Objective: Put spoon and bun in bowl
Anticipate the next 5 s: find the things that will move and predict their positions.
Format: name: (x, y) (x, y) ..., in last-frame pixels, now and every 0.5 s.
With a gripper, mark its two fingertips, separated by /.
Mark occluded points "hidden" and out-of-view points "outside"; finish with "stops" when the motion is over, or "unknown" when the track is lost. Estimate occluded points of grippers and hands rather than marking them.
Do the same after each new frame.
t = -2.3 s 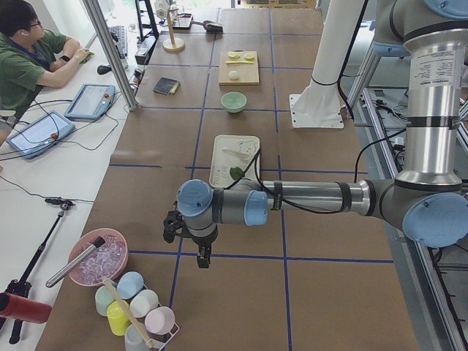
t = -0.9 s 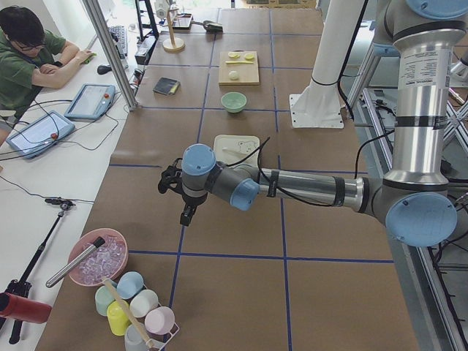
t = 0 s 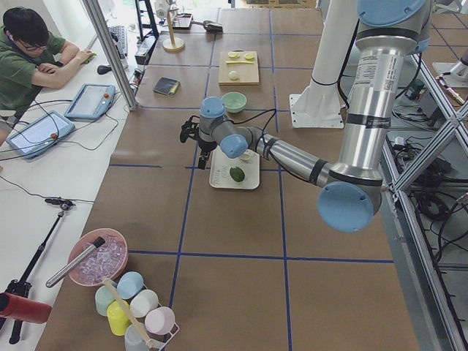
white spoon: (238, 154) (238, 154) (238, 154) (238, 154) (238, 154) (238, 152) (238, 149) (236, 142) (229, 129) (226, 121) (226, 121)
robot's left gripper: (202, 169)/(208, 152) (214, 157)/(218, 142) (230, 155)/(232, 141) (232, 158)/(234, 144) (233, 159)/(235, 146) (233, 155)/(234, 151) (233, 151)/(233, 150) (227, 141)/(227, 140) (220, 126)/(220, 125) stops
robot's right gripper: (230, 4)/outside (230, 5)/(229, 0) (230, 8)/(229, 4) (228, 15)/(228, 11) (229, 19)/(230, 15) (228, 22)/(230, 18) (227, 24)/(229, 20) (226, 36)/(228, 32) (229, 57)/(231, 52) (235, 72)/(236, 65) (235, 77)/(236, 69)

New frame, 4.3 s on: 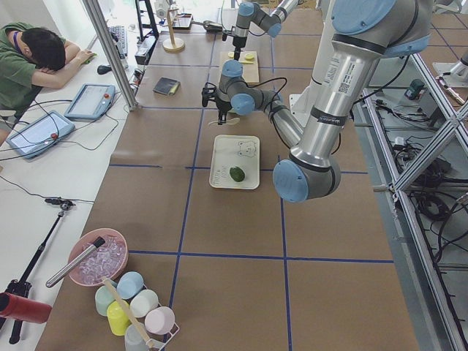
white spoon: (226, 121) (226, 121) (226, 121) (226, 120) (227, 113) (228, 106) (229, 105) (231, 105) (231, 105) (231, 105) hidden
robot's left gripper: (220, 124)/(220, 123) (220, 124)/(220, 123) (220, 125)/(220, 124) (219, 124)/(219, 123) (220, 112)/(219, 111) (220, 104)/(220, 103) (225, 101)/(225, 100) (227, 103)/(225, 94) (220, 109)/(219, 94) (202, 121)/(205, 107) (186, 138)/(192, 123)
robot's right gripper: (234, 68)/(235, 61) (236, 75)/(237, 68) (234, 78)/(235, 70) (233, 78)/(233, 74) (231, 74)/(231, 73) (229, 70)/(230, 69) (229, 69)/(229, 68) (228, 69)/(228, 69) (226, 72)/(226, 71) (229, 86)/(229, 86) (231, 95)/(233, 92)

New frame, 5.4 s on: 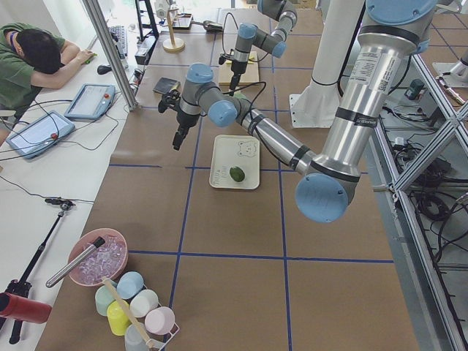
robot's left gripper: (176, 150)/(184, 135) (163, 172)/(175, 157) (166, 209)/(180, 192) (176, 245)/(189, 222) (186, 250)/(196, 225) stops
robot's right gripper: (230, 96)/(234, 90) (230, 96)/(234, 90) (228, 87)/(231, 81) (219, 59)/(220, 51) (216, 32)/(217, 25) (221, 15)/(220, 9) (227, 6)/(226, 1) (229, 3)/outside stops

